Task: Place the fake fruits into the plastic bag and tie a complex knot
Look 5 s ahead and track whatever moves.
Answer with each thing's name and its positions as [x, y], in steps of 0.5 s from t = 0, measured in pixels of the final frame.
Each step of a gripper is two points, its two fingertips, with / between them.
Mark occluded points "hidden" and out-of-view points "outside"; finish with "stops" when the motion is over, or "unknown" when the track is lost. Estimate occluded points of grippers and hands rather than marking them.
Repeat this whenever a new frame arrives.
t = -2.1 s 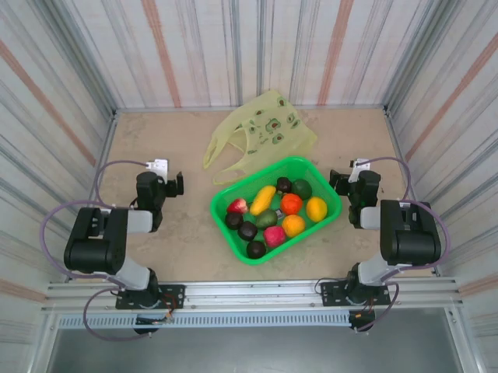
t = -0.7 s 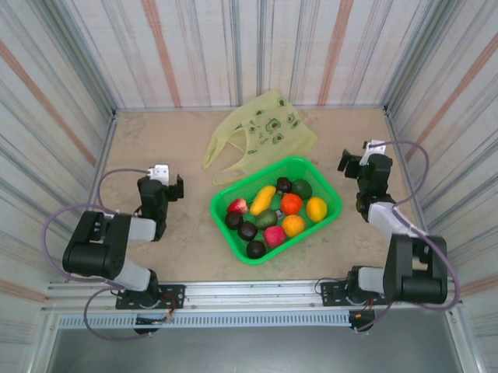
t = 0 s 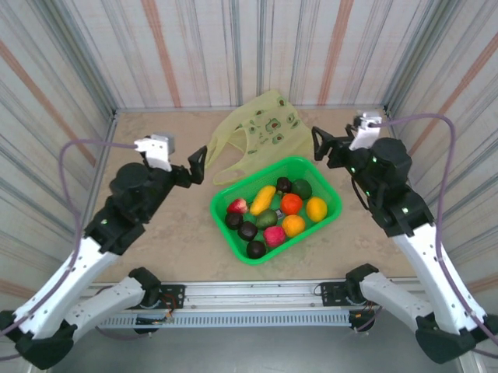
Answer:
green basket of fake fruit: [276, 209] [281, 206] [285, 203] [292, 200] [302, 196] [311, 193] stops
yellow plastic bag: [265, 134] [265, 134] [265, 134] [265, 134] [265, 134] [265, 134] [265, 133] [265, 131] [258, 134] [239, 145] [247, 159]
dark purple plum: [247, 231] [251, 227] [254, 222] [259, 218] [267, 212] [275, 206] stops
red-orange tangerine: [291, 204] [295, 202] [299, 200] [306, 198] [316, 196] [326, 194] stops
long yellow mango: [262, 200] [267, 197] [272, 194] [279, 191] [290, 187] [300, 183] stops
red strawberry: [237, 207] [242, 203] [246, 198] [253, 194] [264, 188] [274, 183] stops
robot's left gripper: [173, 143]/[204, 149] [195, 209]/[217, 202] [219, 225]/[235, 219] [238, 203]/[246, 202] [233, 188]/[252, 187] [146, 182]/[170, 176] [141, 184]/[167, 178] [140, 183]/[166, 178] [142, 183]/[167, 177] [157, 170]/[184, 171] [216, 192]/[235, 208]
robot's right gripper: [315, 130]/[346, 128] [310, 166]/[336, 171] [318, 175]/[341, 180] [342, 183]/[362, 191] [328, 153]/[352, 160] [229, 159]/[242, 160] [222, 157]/[239, 168] [229, 165]/[239, 174] [224, 162]/[224, 162] [232, 122]/[232, 122] [262, 135]/[262, 135]

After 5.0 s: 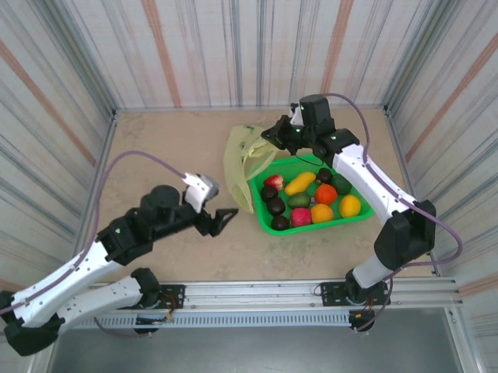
yellow plastic bag: [247, 159] [261, 145] [262, 146] [261, 146] [261, 146] [260, 147] [244, 152] [236, 152] [236, 147] [236, 153] [232, 153]
robot's left gripper: [218, 193]/[236, 210] [237, 200]/[252, 222] [232, 179]/[249, 198] [238, 181]/[253, 195] [235, 181]/[249, 190] [237, 177]/[237, 177] [212, 161]/[212, 161] [208, 171]/[208, 171] [211, 162]/[211, 162] [213, 170]/[213, 170] [201, 176]/[201, 176]
robot's right gripper: [262, 135]/[262, 135] [274, 127]/[274, 127] [274, 125]/[274, 125] [274, 128]/[274, 128] [275, 128]/[275, 128] [274, 129]/[274, 129] [265, 127]/[265, 127] [247, 130]/[261, 138] [283, 118]/[298, 122] [285, 182]/[301, 183] [274, 209]/[286, 207]

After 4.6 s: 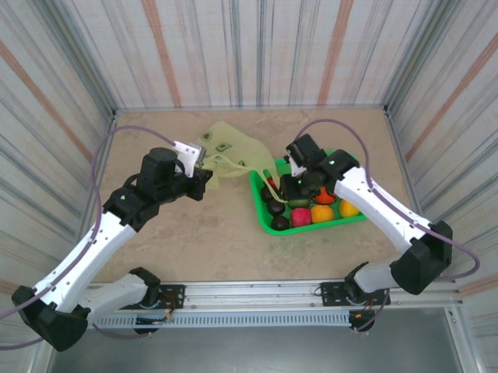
yellow plastic bag: [236, 154] [231, 152] [225, 151] [220, 149] [221, 150] [219, 150] [214, 150] [216, 156] [212, 152] [230, 150] [240, 148]
dark purple plum: [275, 206] [275, 206] [275, 206] [275, 207] [278, 202] [254, 190] [212, 173] [207, 167] [204, 163] [243, 152] [256, 146]
robot's left gripper: [211, 174]/[211, 174] [200, 176]/[200, 176] [199, 175]/[199, 175] [199, 175]/[199, 175] [199, 176]/[199, 176] [202, 179]/[202, 179] [202, 181]/[202, 181] [201, 178]/[201, 178] [199, 174]/[199, 174] [208, 164]/[208, 164] [215, 154]/[215, 154]
robot's right gripper: [280, 194]/[294, 193] [271, 210]/[284, 207] [267, 210]/[285, 206] [267, 205]/[281, 203] [276, 197]/[291, 195] [253, 179]/[267, 177] [204, 170]/[216, 169] [197, 165]/[210, 166] [207, 131]/[229, 136] [235, 118]/[255, 126] [229, 121]/[244, 130]

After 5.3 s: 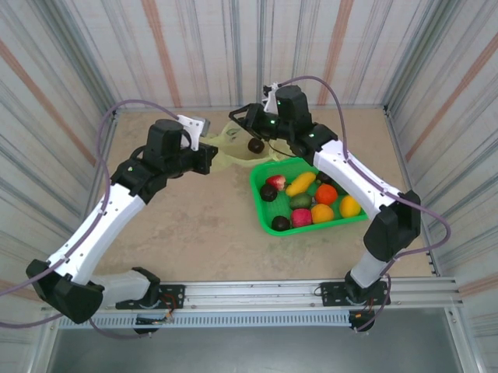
yellow plastic bag: [245, 146] [251, 140] [251, 138] [251, 138] [251, 138] [250, 139] [250, 139] [249, 140] [245, 144] [241, 149] [237, 154]
dark purple plum: [256, 145] [256, 145] [254, 147] [254, 147] [254, 148] [253, 149] [253, 149] [252, 150] [252, 152] [251, 155] [251, 157]
red-orange tangerine: [326, 194] [326, 194] [326, 194] [326, 194] [325, 195] [327, 194] [307, 164] [272, 115] [257, 121] [247, 140] [237, 159]
robot's right gripper: [231, 115]/[238, 121] [296, 111]/[302, 117] [320, 170]/[329, 179] [311, 180]/[335, 189] [313, 187]/[338, 194] [317, 194]/[335, 200] [319, 172]/[336, 180] [272, 112]/[290, 113] [234, 133]/[252, 132] [227, 135]/[251, 135] [232, 130]/[246, 130]

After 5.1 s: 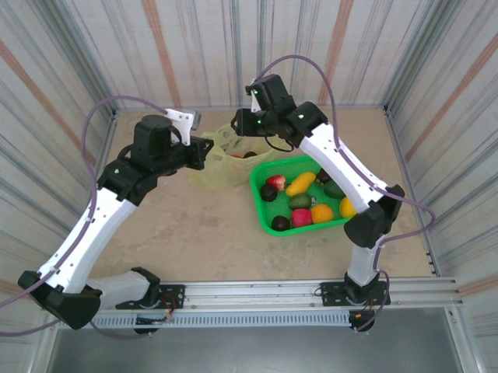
long yellow mango: [300, 183] [300, 183] [300, 183] [300, 183] [300, 183] [302, 179] [307, 170] [300, 150] [267, 127] [229, 123] [229, 133]
robot's right gripper: [233, 125]/[246, 126] [286, 111]/[298, 114] [305, 162]/[318, 167] [300, 171]/[312, 183] [297, 179]/[307, 190] [300, 171]/[307, 180] [309, 164]/[316, 174] [298, 148]/[307, 155] [253, 93]/[265, 94] [225, 124]/[238, 119] [224, 129]/[237, 123]

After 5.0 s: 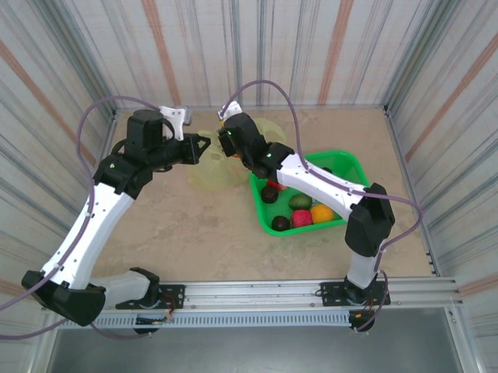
long yellow mango: [229, 133] [240, 162] [241, 171] stops
red strawberry: [278, 183] [278, 183] [278, 183] [278, 183] [278, 183] [278, 183] [277, 183] [276, 183] [281, 183] [287, 172] [294, 162]
robot's right gripper: [224, 129]/[237, 123] [223, 134]/[240, 127] [227, 123]/[237, 119] [271, 103]/[282, 104] [307, 166]/[316, 172] [290, 186]/[302, 193] [273, 180]/[289, 190] [273, 175]/[284, 189] [275, 179]/[284, 191] [284, 164]/[294, 177] [289, 146]/[303, 153]

